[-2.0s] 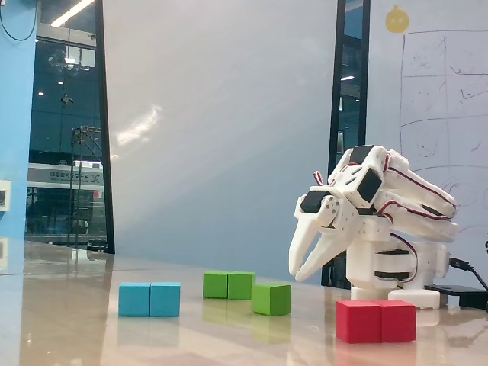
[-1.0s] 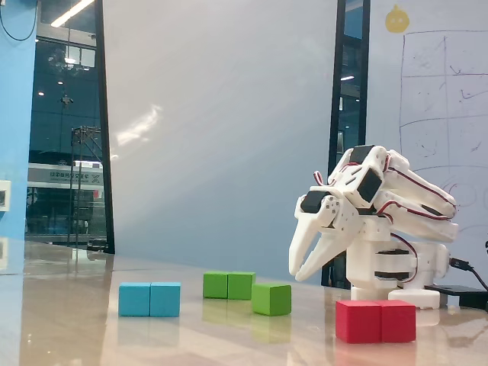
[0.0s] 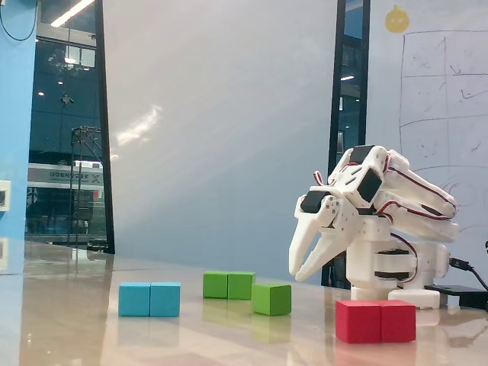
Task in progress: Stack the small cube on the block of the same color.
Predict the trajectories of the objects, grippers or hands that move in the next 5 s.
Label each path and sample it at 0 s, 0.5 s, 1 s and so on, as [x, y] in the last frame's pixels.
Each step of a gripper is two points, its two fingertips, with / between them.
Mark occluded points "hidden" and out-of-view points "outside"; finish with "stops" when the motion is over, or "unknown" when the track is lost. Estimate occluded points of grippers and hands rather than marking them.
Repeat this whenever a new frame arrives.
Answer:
gripper: [298, 278]/[297, 277] [298, 278]/[297, 277] [298, 278]/[297, 277] [298, 274]/[297, 273] [282, 234]/[280, 233] [286, 252]/[285, 252] [287, 266]/[285, 266] [276, 272]/[274, 272] [275, 274]/[251, 272] [295, 281]/[259, 287] [295, 290]/[259, 298]

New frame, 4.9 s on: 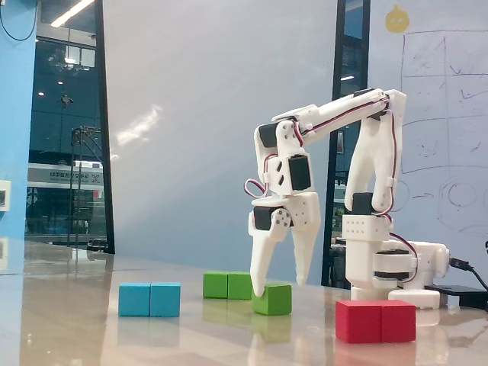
small green cube: [271, 299] [271, 299] [271, 299] [269, 293] [267, 287] [241, 251] [218, 240] [220, 251] [220, 257] stops
gripper: [300, 288]/[264, 298] [289, 295]/[251, 302] [289, 296]/[258, 301] [288, 296]/[268, 299] [285, 291]/[264, 293] [257, 252]/[237, 246] [221, 232]/[201, 224] [229, 253]/[209, 248] [231, 259]/[211, 256] [229, 260]/[207, 257] [229, 260]/[195, 254]

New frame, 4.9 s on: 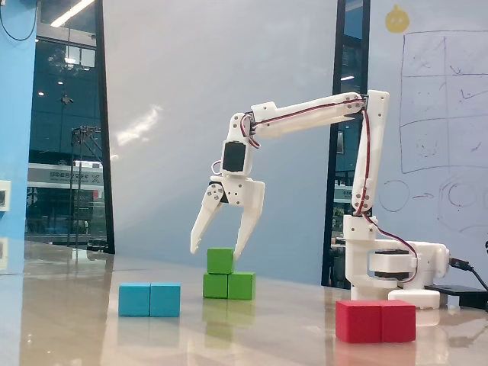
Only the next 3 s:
gripper: [229, 260]/[196, 254] [228, 261]/[194, 255] [222, 243]/[185, 231] [253, 238]/[239, 231] [280, 276]/[280, 276] [293, 274]/[293, 274] [301, 278]/[301, 278]

